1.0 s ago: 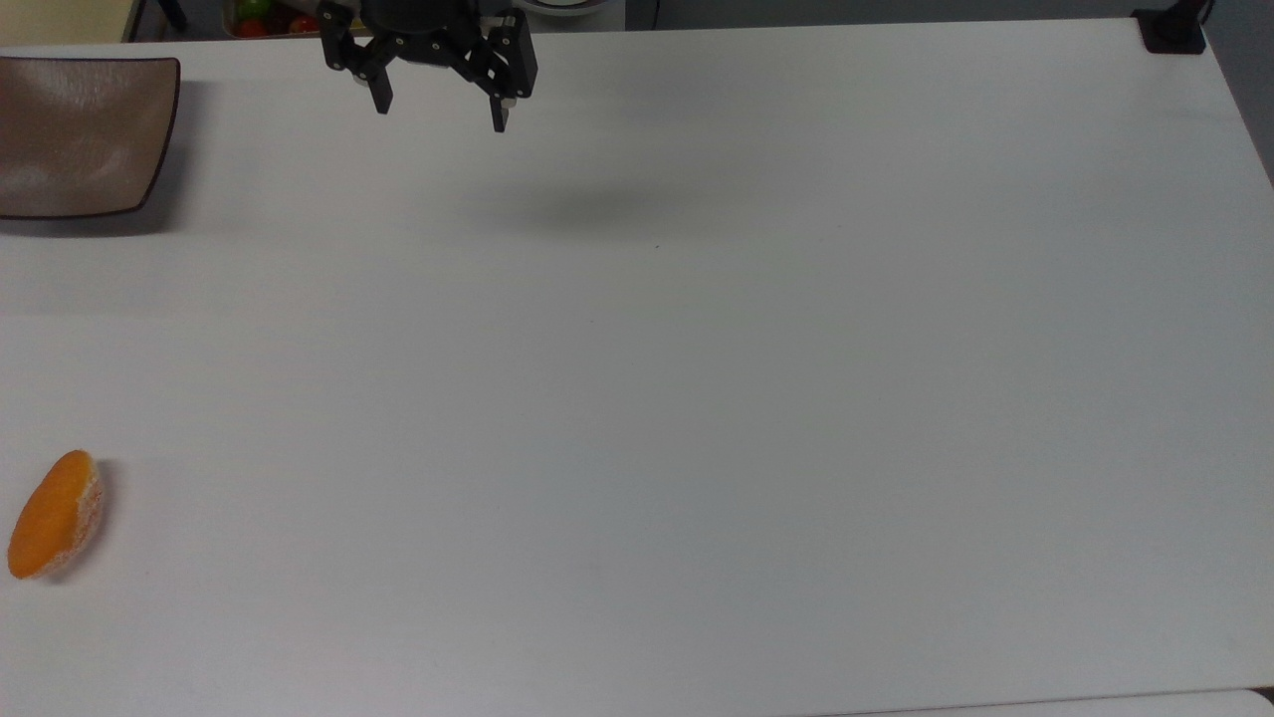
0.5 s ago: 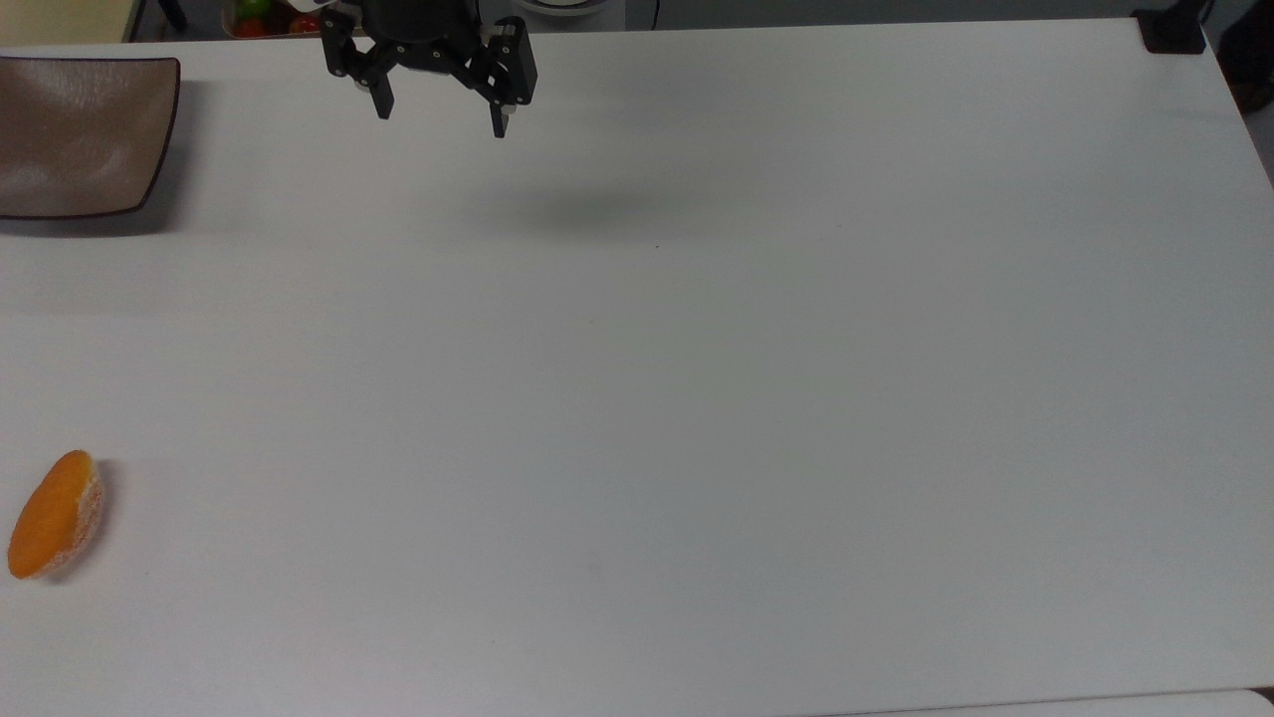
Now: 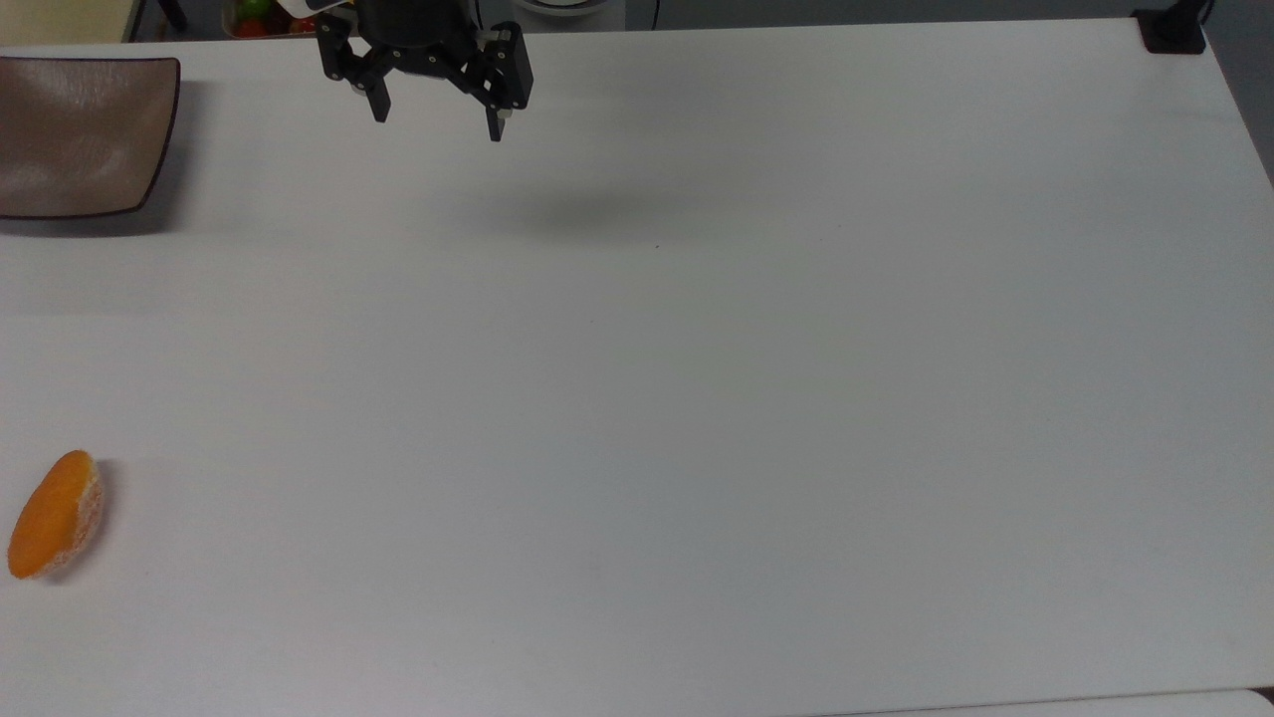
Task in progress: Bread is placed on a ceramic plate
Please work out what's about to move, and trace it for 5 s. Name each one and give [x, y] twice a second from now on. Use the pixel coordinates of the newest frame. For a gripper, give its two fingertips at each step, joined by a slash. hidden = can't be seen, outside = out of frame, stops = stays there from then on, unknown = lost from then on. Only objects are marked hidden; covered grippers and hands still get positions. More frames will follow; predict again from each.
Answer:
orange-brown bread roll: [58, 516] [58, 516] [58, 516] [58, 516] [58, 516] [58, 516] [52, 515] [22, 503] [6, 417] [0, 326] [19, 231]
gripper: [386, 115]/[491, 132] [271, 170]/[379, 198] [101, 319]/[208, 357] [11, 409]/[116, 449] [3, 448]/[101, 485] [18, 462]/[113, 497] [45, 487]/[92, 503] [18, 475]/[59, 491] outside/[1, 417] outside/[21, 326] [5, 196]/[45, 215]

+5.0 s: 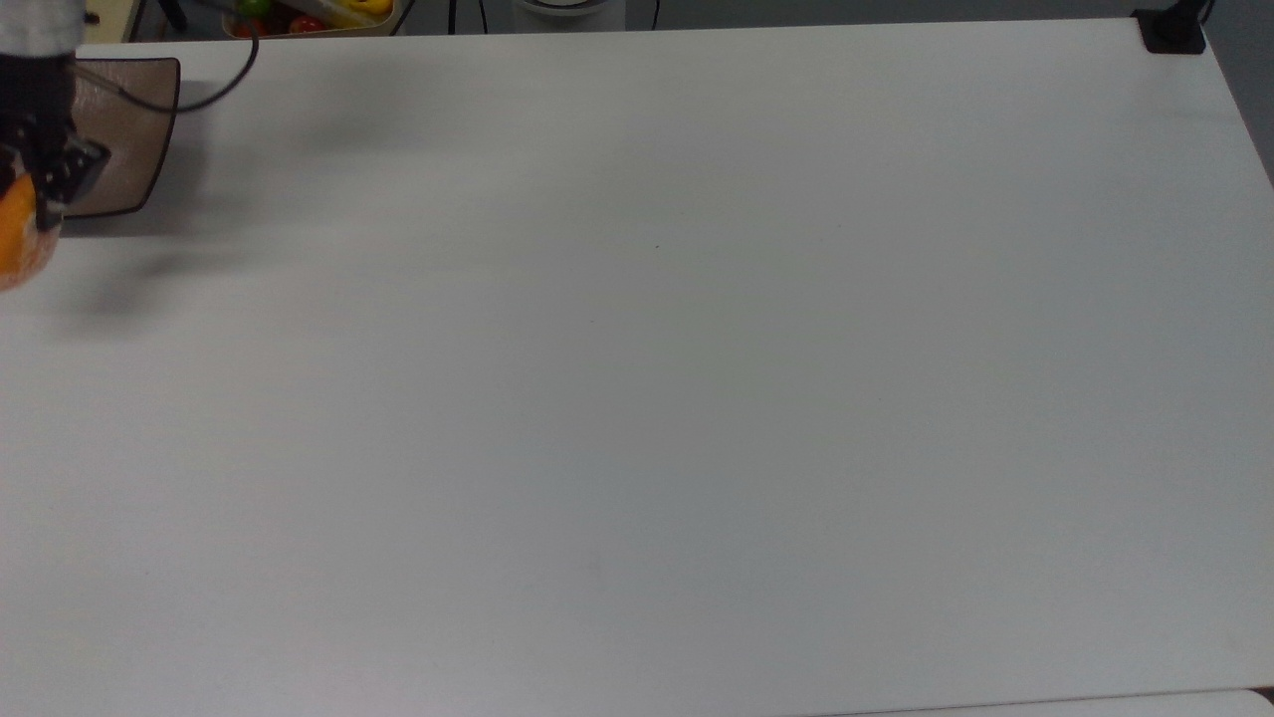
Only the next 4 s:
orange-brown bread roll: [18, 235] [47, 145] [56, 132] [60, 127] stops
gripper: [5, 202]/[45, 221] [36, 106]/[75, 125] [26, 88]/[104, 122] [19, 88]/[106, 126] [67, 69]/[153, 96] [185, 33]/[280, 50] [333, 61]/[438, 75] [371, 67]/[477, 78] [390, 68]/[497, 80]

